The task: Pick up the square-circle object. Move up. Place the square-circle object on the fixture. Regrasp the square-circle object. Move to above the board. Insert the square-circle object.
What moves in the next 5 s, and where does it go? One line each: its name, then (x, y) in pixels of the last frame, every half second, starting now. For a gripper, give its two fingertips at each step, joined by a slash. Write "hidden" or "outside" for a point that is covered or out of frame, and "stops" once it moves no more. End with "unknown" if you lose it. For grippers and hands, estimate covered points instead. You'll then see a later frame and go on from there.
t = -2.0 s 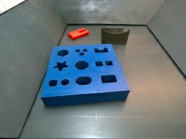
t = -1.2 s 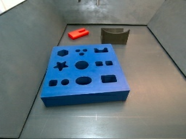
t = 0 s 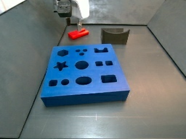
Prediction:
red square-circle peg: (78, 33) (78, 33) (78, 33) (77, 33) (77, 33) (76, 32) (76, 27) (76, 19) (75, 10) (74, 0) (75, 0)
gripper: (80, 31)/(70, 26) (79, 34)/(70, 30) (78, 38)/(69, 33) (75, 38)/(71, 35) (75, 38)/(70, 36) (74, 39)/(70, 37) (74, 32)/(70, 30) (74, 25)/(69, 23) (73, 15)/(68, 13) (71, 2)/(66, 1) (78, 1)/(71, 1)

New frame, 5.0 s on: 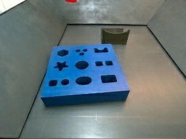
red square-circle peg: (75, 0) (82, 0) (91, 0) (99, 1) (106, 4) (112, 7) (115, 16) (115, 29) (115, 32) stops
gripper: (78, 1)/(71, 1) (86, 2)/(78, 2) (95, 2)/(86, 3) (105, 3)/(96, 4) (114, 3)/(105, 4) (123, 4)/(114, 4) (121, 17)/(113, 17) (120, 31)/(113, 31) (120, 31)/(113, 31) (127, 25)/(109, 24) (130, 9)/(111, 8)

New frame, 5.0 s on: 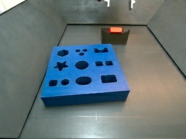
gripper: (130, 9)/(111, 8) (134, 1)/outside (133, 2)/outside (132, 2)/outside outside outside outside outside (125, 12)/(106, 12) (123, 24)/(106, 24) (123, 31)/(106, 31)

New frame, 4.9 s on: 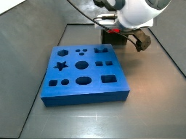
red square-circle peg: (113, 32) (115, 30) (122, 19) (129, 6) hidden hidden hidden hidden hidden (85, 0) (80, 11)
gripper: (123, 31)/(106, 31) (119, 31)/(109, 31) (125, 22)/(117, 22) (134, 6)/(126, 5) outside outside outside outside outside outside (94, 1)/outside

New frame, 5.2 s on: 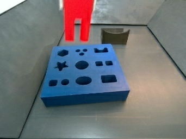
red square-circle peg: (78, 15) (69, 37) (61, 49) (57, 60) (54, 64) (53, 66) (52, 67) (53, 66) (53, 66) (48, 66) (48, 65)
gripper: (88, 12)/(70, 10) (80, 34)/(63, 34) (70, 47)/(53, 48) (66, 57)/(50, 57) (64, 61)/(48, 61) (63, 62)/(47, 63) (62, 64)/(46, 64) (63, 63)/(47, 63) (63, 63)/(47, 63) (58, 63)/(42, 63) (58, 63)/(42, 63)

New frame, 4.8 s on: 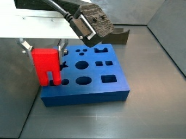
red square-circle peg: (47, 66) (50, 63) (49, 64) (47, 64) (45, 65) (47, 63) (55, 59) (56, 60) (55, 60) (54, 59) (57, 57)
gripper: (57, 63)/(41, 63) (60, 60)/(44, 60) (59, 60)/(43, 61) (58, 61)/(42, 62) (57, 62)/(42, 64) (54, 60)/(38, 63) (62, 55)/(47, 58) (67, 55)/(52, 58) (65, 56)/(50, 59) (64, 54)/(49, 57) (67, 52)/(52, 55)

